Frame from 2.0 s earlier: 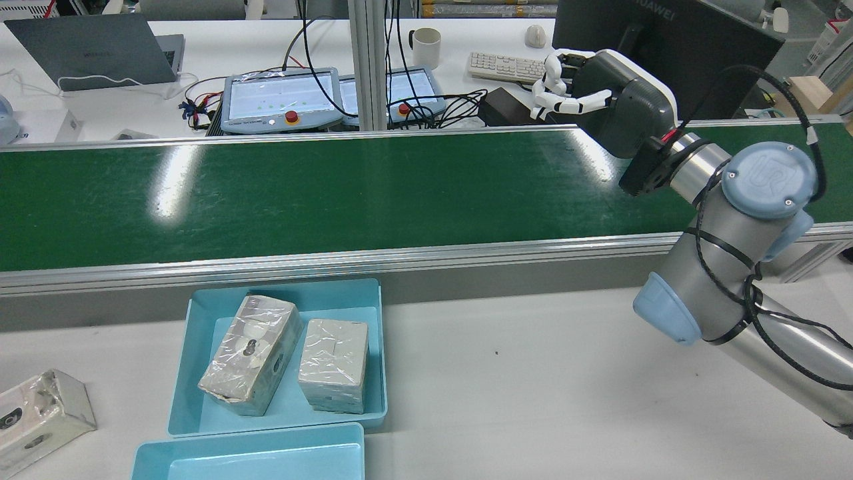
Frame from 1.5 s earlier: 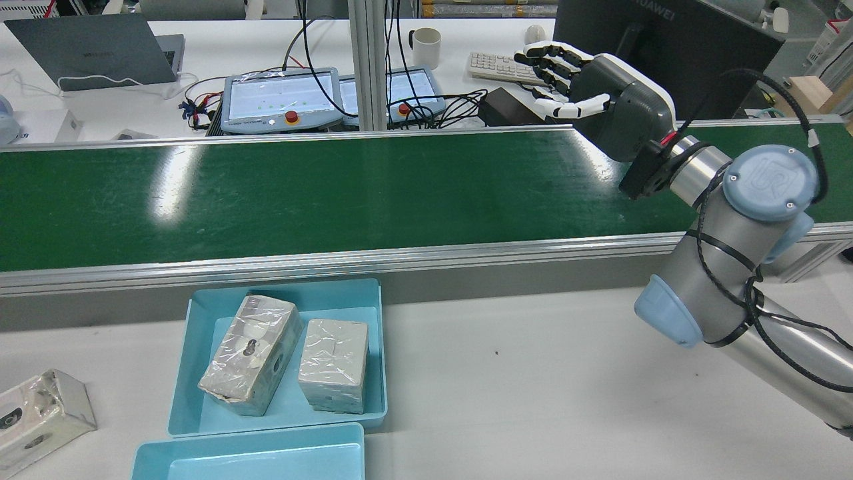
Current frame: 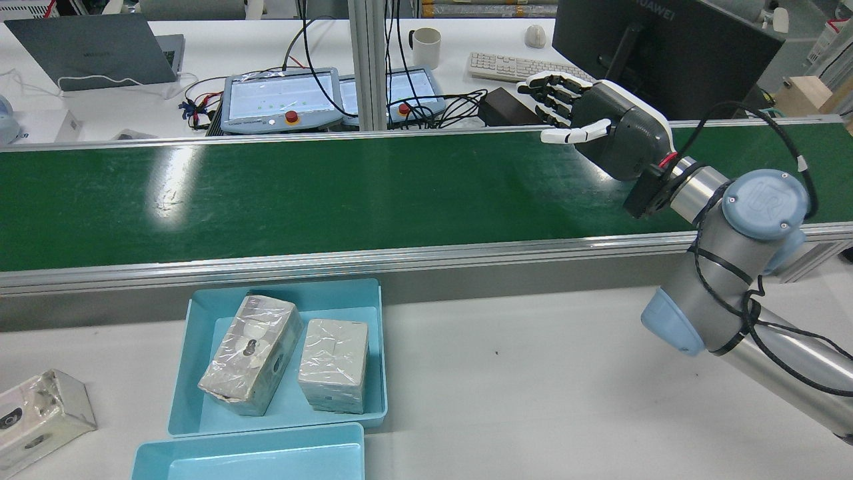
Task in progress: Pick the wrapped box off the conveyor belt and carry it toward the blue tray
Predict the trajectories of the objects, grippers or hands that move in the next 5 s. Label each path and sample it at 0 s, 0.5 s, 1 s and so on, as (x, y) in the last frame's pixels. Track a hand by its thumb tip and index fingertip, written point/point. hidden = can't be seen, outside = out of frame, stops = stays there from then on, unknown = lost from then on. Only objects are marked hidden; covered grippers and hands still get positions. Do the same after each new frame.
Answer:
plastic-wrapped beige box: (31, 425) hidden hidden hidden (0, 157) (0, 156) (1, 155) (17, 154) (36, 153) (54, 152) (72, 152)

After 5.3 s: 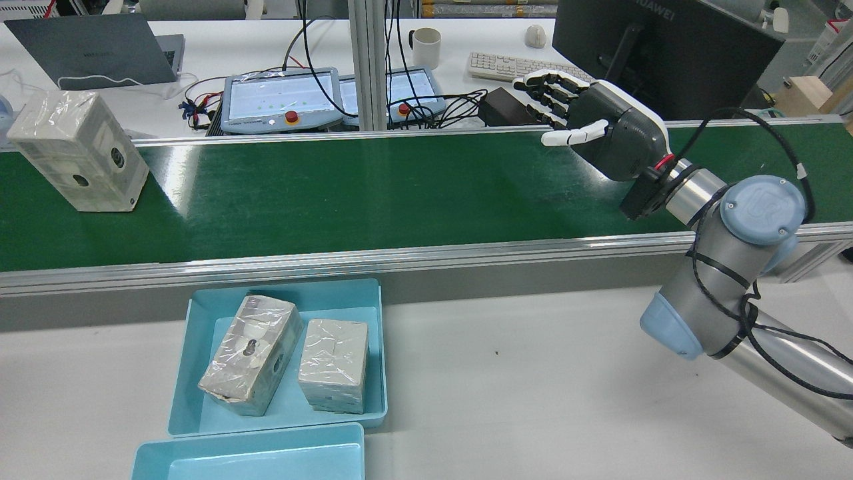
plastic-wrapped beige box: (81, 152) (102, 151) (124, 149) (145, 148) (167, 148) (190, 147) (212, 147) (233, 145) (254, 145) (274, 144) (296, 142)
five-fingered robot hand: (542, 139)/(514, 83) (542, 139)/(514, 83) (538, 140)/(511, 84) (541, 136)/(518, 89) (541, 137)/(524, 92) (533, 132)/(517, 93) (528, 129)/(511, 92) (535, 138)/(512, 82) (540, 129)/(517, 77) (545, 121)/(522, 73) (547, 117)/(525, 73)

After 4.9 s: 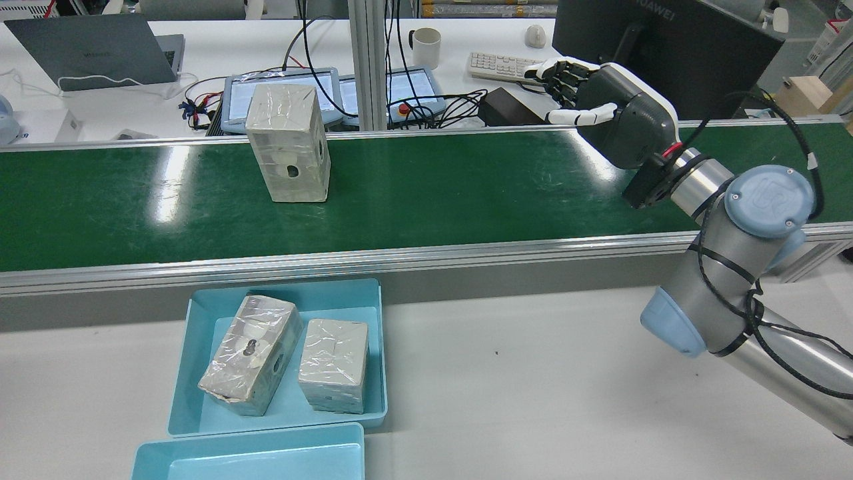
plastic-wrapped beige box: (289, 143) (312, 141) (333, 141) (354, 140) (375, 140) (397, 139) (420, 137) (440, 136) (461, 136) (478, 135) (494, 134)
five-fingered robot hand: (548, 116)/(526, 73) (545, 120)/(520, 73) (544, 120)/(522, 76) (543, 119)/(523, 79) (541, 119)/(525, 83) (536, 130)/(519, 86) (528, 142)/(510, 89) (515, 148)/(498, 96) (516, 142)/(500, 91) stops

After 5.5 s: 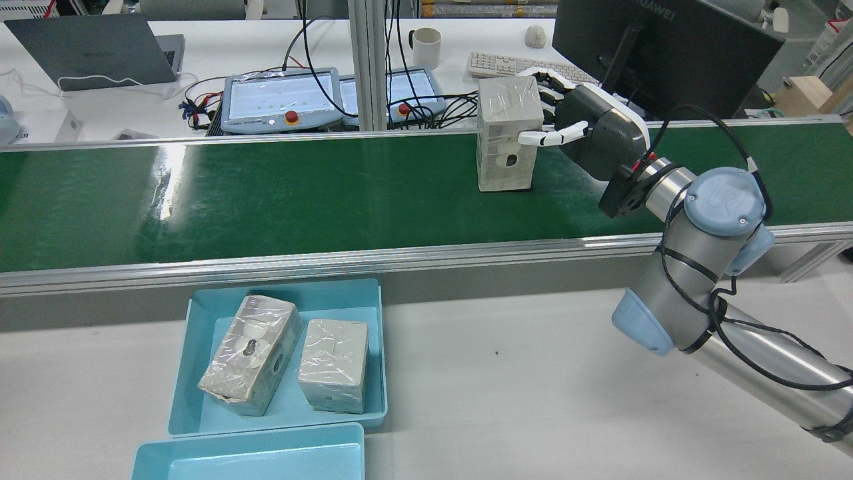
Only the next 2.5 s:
plastic-wrapped beige box: (509, 133) (518, 131) (530, 129) (504, 144) (423, 190) (342, 236)
five-fingered robot hand: (518, 137)/(504, 88) (524, 137)/(511, 85) (535, 130)/(529, 75) (513, 138)/(516, 79) (436, 197)/(437, 124) (360, 257)/(358, 168)

